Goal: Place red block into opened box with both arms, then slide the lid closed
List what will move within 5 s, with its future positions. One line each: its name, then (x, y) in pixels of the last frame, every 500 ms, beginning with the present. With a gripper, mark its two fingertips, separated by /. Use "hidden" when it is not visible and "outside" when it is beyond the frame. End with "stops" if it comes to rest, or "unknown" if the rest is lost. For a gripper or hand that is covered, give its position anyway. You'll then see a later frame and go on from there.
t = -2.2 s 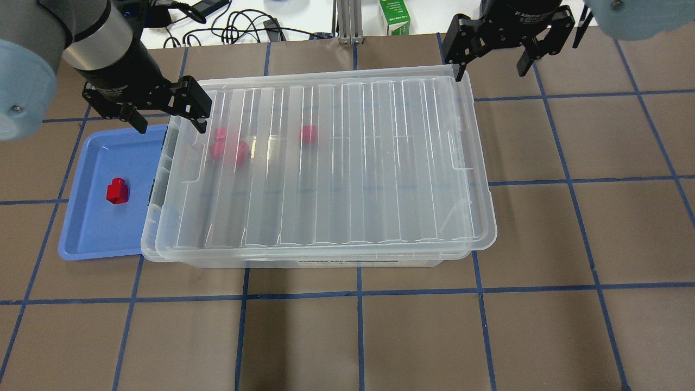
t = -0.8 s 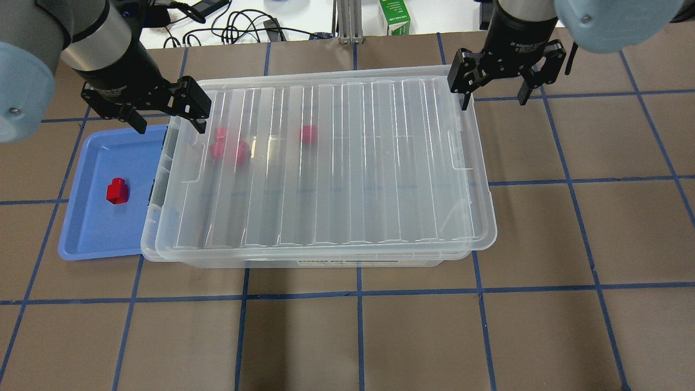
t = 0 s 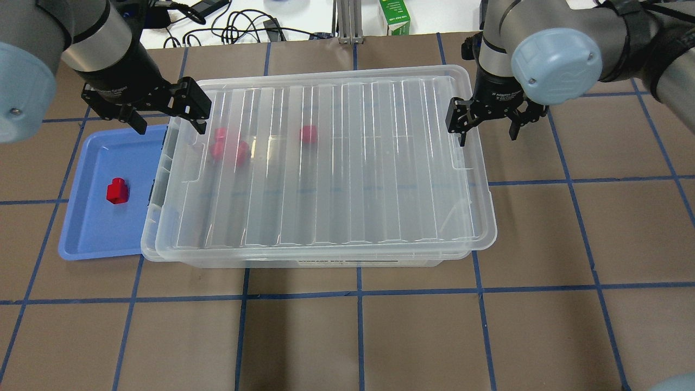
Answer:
clear plastic lid: (325, 160) (338, 158) (356, 156) (379, 154) (395, 151) (412, 148) (421, 148) stops
robot's left gripper: (143, 132)/(199, 131) (143, 130)/(199, 129) (141, 127)/(197, 126) (141, 126)/(197, 124) (140, 125)/(197, 124) (140, 126)/(196, 125) (141, 126)/(197, 125) (141, 126)/(198, 125) (142, 126)/(198, 125) (140, 126)/(196, 125) (98, 132)/(156, 127)
robot's right gripper: (463, 142)/(510, 137) (480, 146)/(527, 139) (497, 141)/(544, 135) (515, 138)/(563, 133) (538, 136)/(587, 130) (558, 134)/(609, 128) (564, 137)/(614, 132) (559, 140)/(609, 132) (558, 140)/(605, 129) (564, 117)/(614, 106) (522, 73)/(579, 68)

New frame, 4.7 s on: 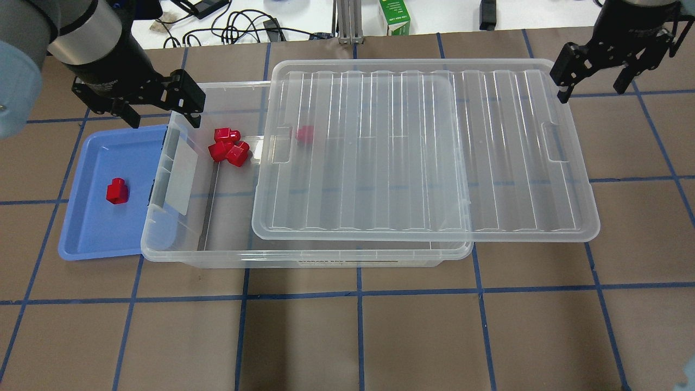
red block: (117, 191) (117, 191) (117, 191) (117, 191) (117, 191) (117, 191) (107, 175) (96, 139) (162, 148) (207, 161) (221, 178)
robot's left gripper: (135, 126)/(191, 125) (67, 145)/(122, 138) (42, 184)/(85, 176) (65, 195)/(103, 189) (91, 202)/(125, 197) (103, 201)/(123, 199) (95, 186)/(109, 184) (86, 139)/(102, 138) (167, 144)/(183, 144) (200, 169)/(215, 169) (212, 186)/(227, 185)
robot's right gripper: (562, 96)/(614, 88) (485, 72)/(544, 72) (465, 76)/(524, 78) stops

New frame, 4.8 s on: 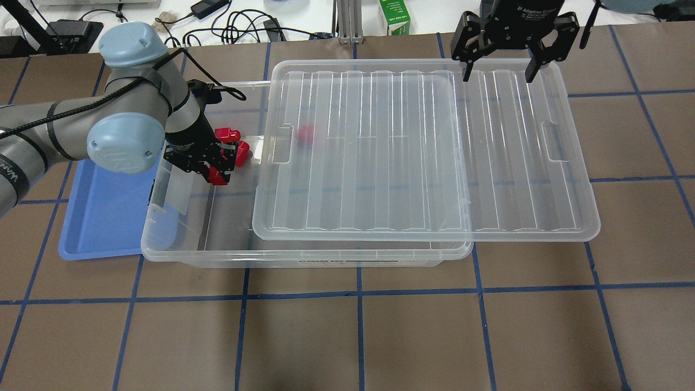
clear plastic lid: (422, 148) (422, 148) (422, 148) (422, 148) (422, 148) (416, 148) (395, 151) (356, 150) (334, 151) stops
red block: (218, 173) (227, 188) (232, 201) (235, 207) stops
robot's left gripper: (209, 181)/(224, 180) (219, 197)/(233, 196) (218, 204)/(238, 202) (190, 164)/(233, 161) (166, 136)/(218, 133) (149, 123)/(205, 119) (145, 126)/(201, 121) stops
robot's right gripper: (467, 77)/(525, 78) (480, 74)/(538, 75) (541, 68)/(598, 67) (587, 77)/(644, 76) (611, 111)/(663, 107) (593, 142)/(642, 138) (550, 140)/(595, 134) (510, 135)/(553, 126) (482, 132)/(524, 122) (478, 130)/(520, 120) (474, 96)/(523, 89)

